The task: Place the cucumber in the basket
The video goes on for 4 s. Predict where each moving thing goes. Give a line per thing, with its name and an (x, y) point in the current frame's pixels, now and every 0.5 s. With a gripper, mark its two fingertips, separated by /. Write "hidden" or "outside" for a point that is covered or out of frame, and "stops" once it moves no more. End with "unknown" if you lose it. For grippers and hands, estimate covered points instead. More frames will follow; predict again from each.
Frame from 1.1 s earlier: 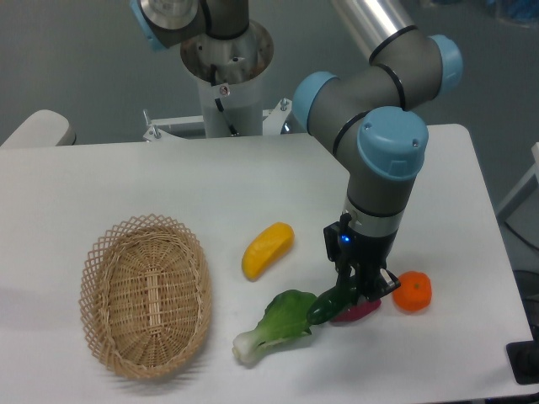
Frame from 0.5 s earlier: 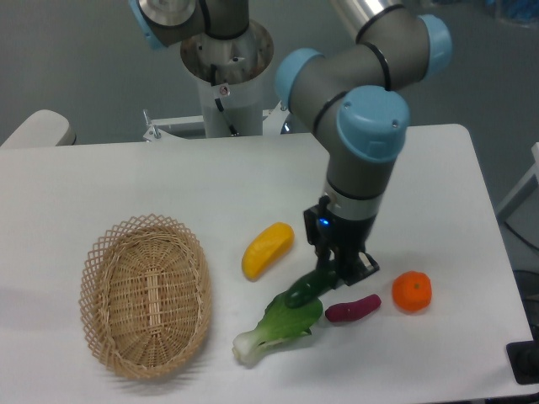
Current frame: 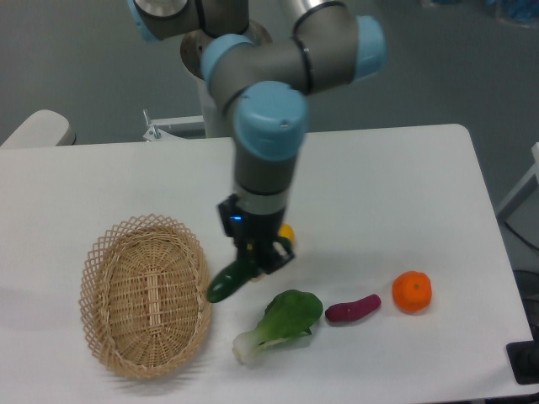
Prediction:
dark green cucumber: (240, 271) (185, 274) (140, 279) (133, 290) (135, 299) stops
gripper: (251, 267)/(251, 267) (180, 253)/(179, 253) (137, 279)/(135, 278) (135, 287)/(129, 285) (150, 300)/(106, 283) (210, 321)/(157, 308) (309, 305)/(260, 283) (389, 264)/(351, 228) (417, 251)/(385, 212)

